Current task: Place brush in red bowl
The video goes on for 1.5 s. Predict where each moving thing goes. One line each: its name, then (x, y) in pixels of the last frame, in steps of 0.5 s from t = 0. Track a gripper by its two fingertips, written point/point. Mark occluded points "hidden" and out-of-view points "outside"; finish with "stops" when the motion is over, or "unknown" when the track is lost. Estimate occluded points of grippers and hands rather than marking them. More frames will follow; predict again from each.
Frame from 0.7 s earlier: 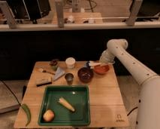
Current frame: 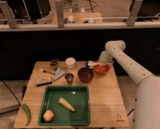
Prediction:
robot's right gripper: (100, 66)/(99, 65) (100, 65)/(99, 65) (100, 69)/(99, 62) (101, 72)/(98, 59)

